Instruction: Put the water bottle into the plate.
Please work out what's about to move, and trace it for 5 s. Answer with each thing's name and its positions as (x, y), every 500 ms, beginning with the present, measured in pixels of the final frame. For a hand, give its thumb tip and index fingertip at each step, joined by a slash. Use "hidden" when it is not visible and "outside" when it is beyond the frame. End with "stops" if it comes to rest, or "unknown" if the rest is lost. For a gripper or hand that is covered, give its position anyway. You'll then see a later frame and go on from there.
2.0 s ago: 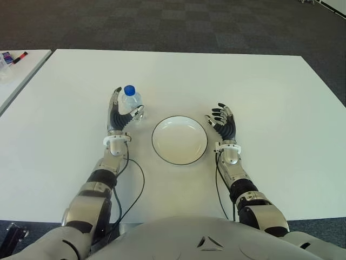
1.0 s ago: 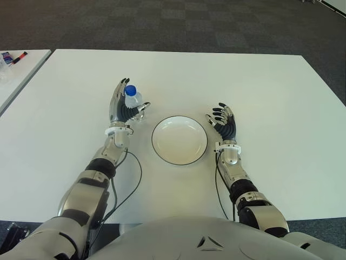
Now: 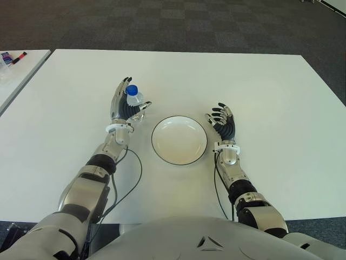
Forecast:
left robot hand: (151, 102)/(128, 77) (150, 104)/(128, 80) (149, 101)/(129, 81) (149, 101)/(129, 82) (149, 101)/(129, 83) (148, 101)/(129, 84) (148, 101)/(129, 84) (148, 103)/(129, 87) (148, 105)/(128, 91) stops

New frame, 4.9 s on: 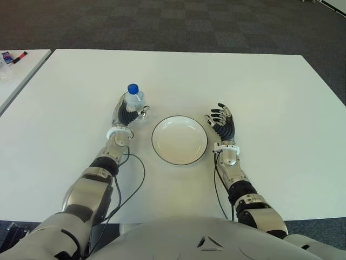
clear water bottle with blue cap: (136, 102) (136, 98) (136, 98) (136, 97) (136, 97) (137, 96) (138, 95) (138, 93) (138, 91) (144, 91) (152, 94)
left robot hand: (149, 107)/(129, 93) (140, 98)/(127, 88) (138, 96)/(127, 90) (139, 96)/(127, 89) (140, 96)/(128, 89) (140, 95)/(129, 88) (140, 94)/(129, 87) (140, 93)/(130, 86) (140, 92)/(130, 84) (146, 93)/(136, 84) (153, 96)/(144, 85)

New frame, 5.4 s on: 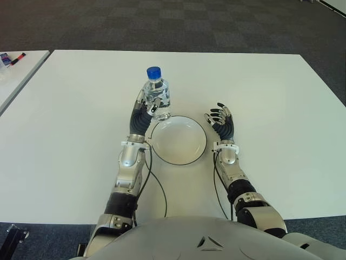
clear water bottle with blue cap: (158, 95) (171, 102) (175, 107) (180, 115) (184, 123) (183, 121) (182, 119) (181, 118) stops
left robot hand: (158, 99)/(150, 86) (172, 106)/(164, 89) (176, 111)/(169, 94) (181, 118)/(175, 101) (186, 125)/(180, 108) (185, 124)/(179, 107) (183, 122)/(178, 105) (183, 121)/(177, 104) stops

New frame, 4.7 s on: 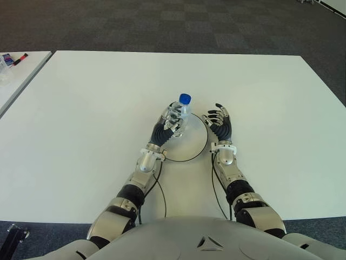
clear water bottle with blue cap: (180, 116) (180, 116) (179, 116) (179, 117) (178, 118) (178, 118) (177, 118) (177, 117) (178, 117) (181, 117) (190, 117)
left robot hand: (181, 120)/(175, 102) (181, 120)/(175, 102) (180, 119)/(174, 103) (180, 120)/(173, 104) (180, 121)/(172, 105) (180, 121)/(172, 105) (179, 120)/(172, 105) (179, 121)/(174, 104) (177, 121)/(175, 103) (175, 122)/(174, 103) (174, 122)/(174, 103)

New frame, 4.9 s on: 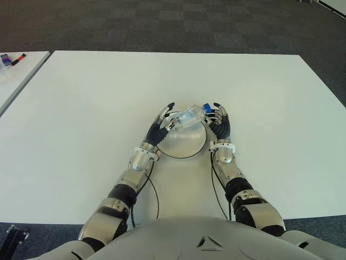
clear water bottle with blue cap: (190, 117) (189, 116) (189, 116) (189, 116) (189, 117) (189, 117) (189, 117) (188, 117) (188, 117) (186, 117) (183, 119)
left robot hand: (175, 122)/(174, 103) (172, 121)/(174, 103) (174, 123)/(174, 103) (172, 122)/(174, 103) (170, 118)/(169, 100) (167, 115)/(164, 97) (165, 111)/(159, 94) (164, 110)/(156, 90) (164, 110)/(153, 87) (165, 110)/(151, 86) (164, 108)/(148, 86)
right robot hand: (204, 116)/(214, 103) (204, 116)/(214, 103) (204, 116)/(214, 103) (204, 116)/(214, 103) (204, 116)/(214, 103) (204, 116)/(213, 103) (204, 116)/(213, 103) (204, 116)/(213, 103) (204, 116)/(213, 103) (202, 117)/(210, 105) (199, 120)/(204, 109)

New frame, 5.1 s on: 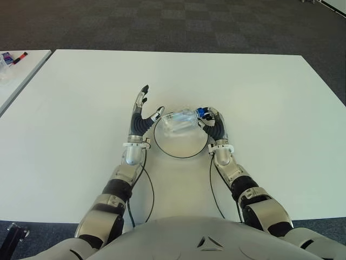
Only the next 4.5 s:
left robot hand: (163, 107)/(148, 86) (162, 106)/(146, 87) (162, 106)/(146, 87) (161, 105)/(146, 86) (161, 106)/(146, 87) (160, 106)/(145, 88) (159, 106)/(145, 89) (157, 105)/(143, 89) (156, 105)/(142, 89) (155, 104)/(140, 89)
right robot hand: (198, 120)/(203, 109) (197, 120)/(202, 113) (197, 120)/(202, 113) (198, 121)/(202, 112) (200, 122)/(202, 111) (199, 121)/(206, 104) (198, 121)/(208, 102) (199, 120)/(211, 102) (200, 119)/(214, 98) (202, 119)/(218, 94)

